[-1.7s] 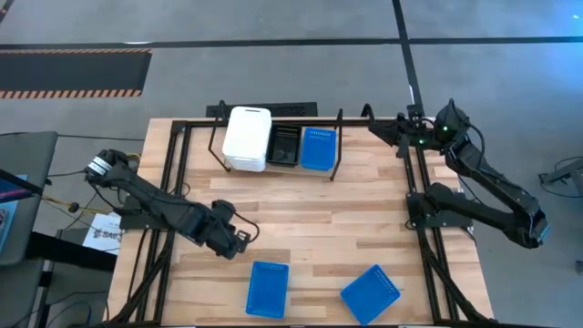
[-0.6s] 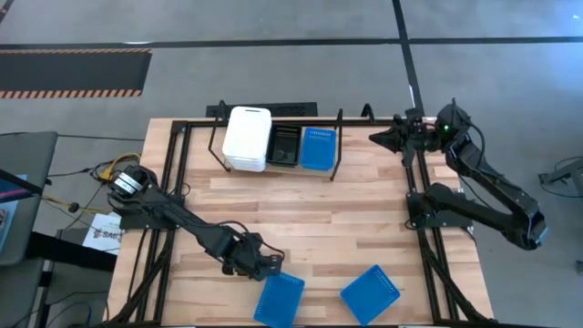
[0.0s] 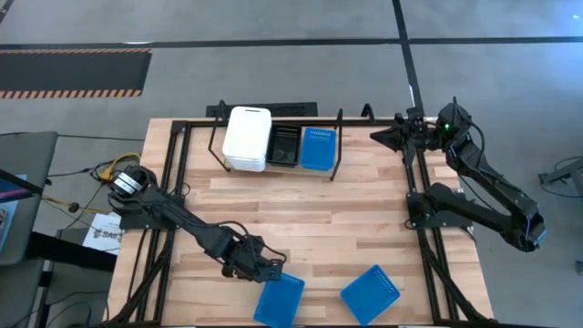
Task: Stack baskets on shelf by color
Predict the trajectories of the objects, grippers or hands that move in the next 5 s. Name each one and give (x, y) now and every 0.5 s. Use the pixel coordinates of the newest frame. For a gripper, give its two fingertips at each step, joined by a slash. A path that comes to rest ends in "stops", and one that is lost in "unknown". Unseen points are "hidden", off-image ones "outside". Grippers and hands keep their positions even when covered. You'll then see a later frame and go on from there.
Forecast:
blue plastic basket: (279, 300) (279, 301) (278, 301) (286, 279) (296, 252) (306, 218) (306, 214) (300, 228) (299, 229) (302, 227) (306, 227)
robot's left gripper: (262, 278)/(271, 279) (264, 281)/(273, 283) (268, 283)/(275, 285) (273, 272)/(273, 272) (289, 234)/(289, 234) (304, 200)/(304, 200) (304, 187)/(304, 187) (292, 209)/(292, 209) (289, 206)/(289, 206) (295, 213)/(295, 213) (300, 207)/(300, 207)

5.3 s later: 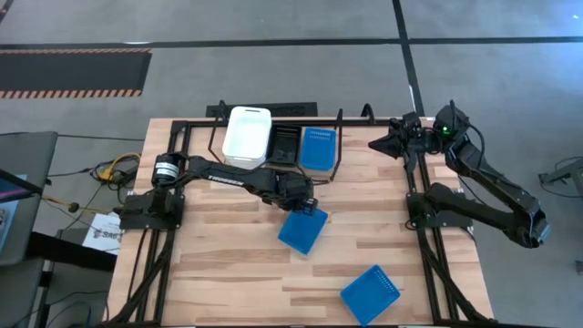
blue plastic basket: (303, 228) (304, 227) (305, 227) (305, 226) (305, 226) (305, 226) (305, 226) (305, 226) (305, 226) (308, 209) (316, 166)
robot's left gripper: (298, 205)/(301, 206) (309, 192)/(314, 194) (282, 156)/(287, 162) (259, 149)/(262, 157) (224, 144)/(228, 151) (212, 144)/(216, 151) stops
robot's right gripper: (370, 145)/(369, 143) (370, 146)/(369, 144) (377, 162)/(377, 161) (336, 197)/(337, 197) (325, 232)/(325, 232) (321, 237)/(329, 237) (314, 225)/(327, 226) (320, 229)/(332, 231) (316, 230)/(327, 232) (317, 232)/(317, 232) (325, 178)/(325, 178)

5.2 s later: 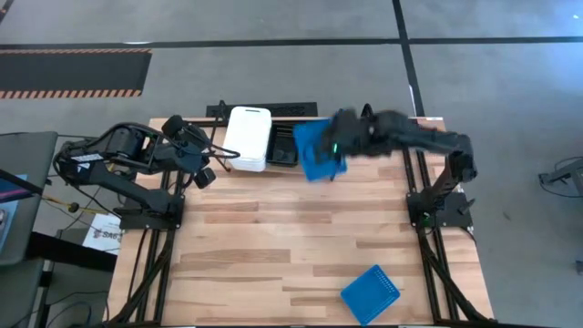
blue plastic basket: (320, 149) (307, 134) (322, 120) (340, 110) (335, 119) (330, 127) (326, 134) (322, 135) (319, 136) (317, 136) (315, 142)
robot's right gripper: (334, 143)/(334, 143) (315, 125)/(315, 125) (320, 130)/(320, 130) (364, 109)/(364, 109) (381, 140)/(381, 140) (345, 145)/(345, 145) (335, 132)/(335, 132) (326, 134)/(326, 134) (329, 137)/(329, 137) (328, 136)/(328, 136) (328, 145)/(328, 145)

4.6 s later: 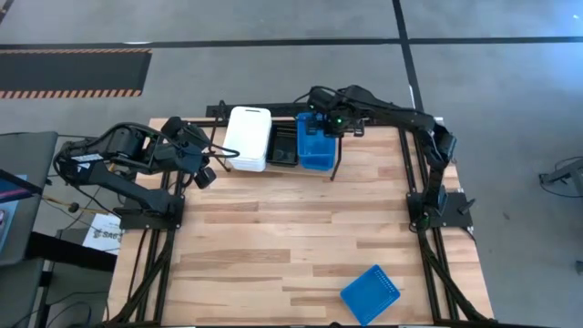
blue plastic basket: (316, 136) (315, 144) stops
robot's right gripper: (329, 136)/(329, 136) (327, 146)/(327, 146) (325, 146)/(327, 146) (324, 144)/(329, 145) (327, 132)/(334, 133) (343, 175)/(350, 173) (358, 223)/(366, 221) (375, 275)/(384, 273) (384, 312)/(394, 313) (384, 307)/(393, 308) (369, 287)/(377, 286)

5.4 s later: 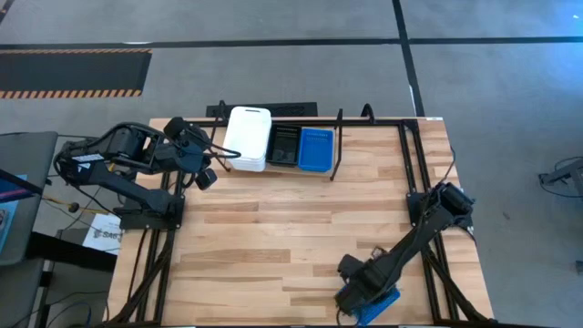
robot's left gripper: (212, 146)/(216, 153) (213, 150)/(217, 156) (213, 151)/(218, 157) (213, 151)/(218, 156) (226, 161)/(230, 167) stops
robot's right gripper: (366, 283)/(370, 276) (355, 258)/(355, 250) (381, 229)/(383, 222) (375, 247)/(375, 240) (369, 278)/(368, 270) (369, 283)/(367, 275) (366, 279)/(363, 271) (365, 277)/(362, 269) (362, 274)/(358, 267) (357, 267)/(353, 259) (358, 268)/(354, 261)

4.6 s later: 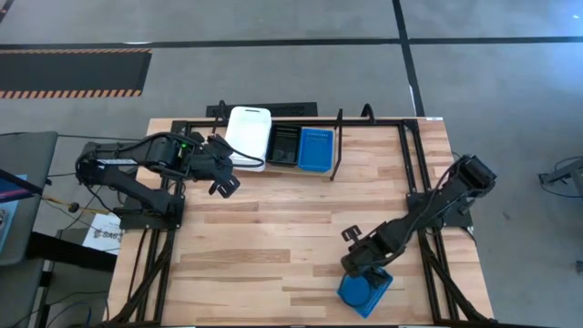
blue plastic basket: (365, 289) (365, 289) (366, 289) (366, 290) (364, 285) (334, 264) (291, 204) (298, 165) (311, 141) (306, 143) (312, 145)
robot's right gripper: (358, 268)/(354, 260) (358, 269)/(354, 261) (357, 270)/(353, 262) (363, 268)/(359, 261) (359, 264)/(356, 257) (350, 254)/(350, 253) (305, 209)/(305, 209) (305, 141)/(305, 141) (324, 153)/(325, 154) (316, 158)/(316, 158) (329, 159)/(329, 159)

